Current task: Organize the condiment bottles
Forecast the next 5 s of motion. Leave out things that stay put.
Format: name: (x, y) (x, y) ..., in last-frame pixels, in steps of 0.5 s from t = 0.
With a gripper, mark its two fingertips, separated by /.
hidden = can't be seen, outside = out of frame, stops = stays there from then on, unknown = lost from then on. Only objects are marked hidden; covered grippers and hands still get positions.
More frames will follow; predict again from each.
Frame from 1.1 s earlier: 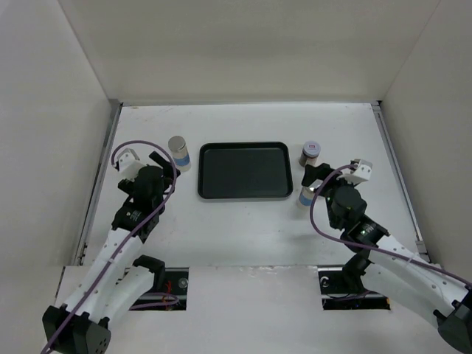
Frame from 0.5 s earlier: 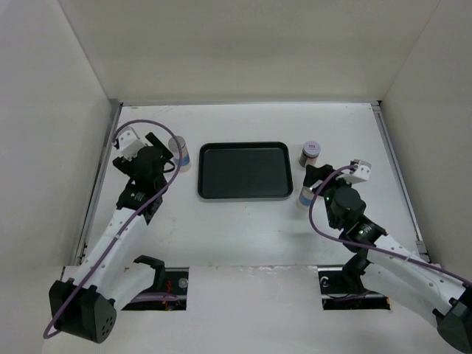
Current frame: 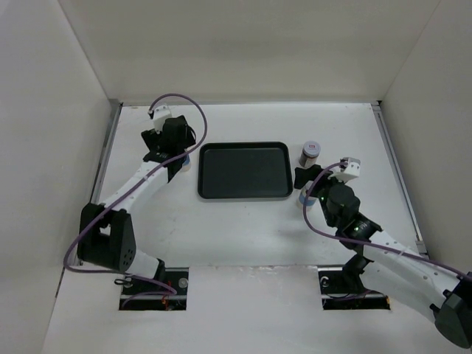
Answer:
tall white bottle with blue label: (179, 153) (179, 153) (218, 143) (221, 147) stops
tall white bottle with blue label: (310, 192) (310, 192) (310, 192) (310, 192) (310, 192) (310, 192) (310, 192) hidden (254, 145) stops
robot's left gripper: (160, 146)/(183, 136) (170, 147)/(185, 141) (206, 128)/(223, 126) (210, 139)/(234, 137) (199, 140)/(221, 136) (202, 181)/(213, 179) (207, 182)/(217, 180) (197, 182)/(205, 179) (197, 184)/(206, 181) stops
robot's right gripper: (297, 167)/(318, 173) (294, 169)/(316, 173) (293, 169)/(315, 173) (294, 169)/(315, 173) (299, 161)/(321, 165) (306, 171)/(333, 176) (302, 185)/(321, 188) (281, 155)/(300, 155) (247, 139)/(264, 137) (244, 134)/(268, 133) (301, 131)/(325, 136)

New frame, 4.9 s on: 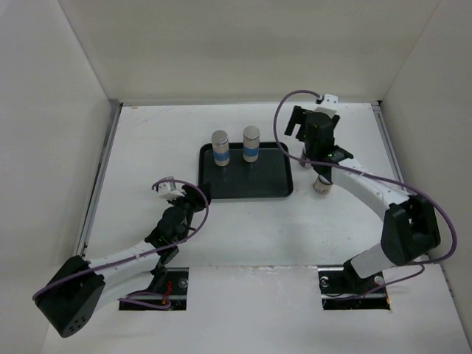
short dark jar with white lid: (310, 153) (310, 153) hidden hidden (277, 154) (277, 154) (277, 154) hidden hidden (277, 154) (277, 154)
short tan jar with white lid: (324, 182) (324, 182) (324, 182) hidden hidden (324, 182) hidden (266, 179) (260, 176) stops
robot's left gripper: (199, 186)/(208, 183) (200, 187)/(210, 184) (199, 187)/(210, 184) (200, 188)/(211, 184) (200, 189)/(212, 185) (202, 189)/(214, 186) (200, 186)/(211, 182) (199, 188)/(211, 184) (197, 188)/(210, 183) (188, 177)/(209, 167) (169, 184)/(191, 170)
robot's right gripper: (290, 121)/(315, 126) (300, 145)/(322, 148) (304, 147)/(322, 150) (273, 146)/(291, 146) (275, 142)/(299, 143) (319, 165)/(343, 174) (316, 168)/(334, 174) (262, 168)/(280, 167) (249, 162)/(273, 160) (295, 151)/(319, 157) (303, 161)/(326, 170)

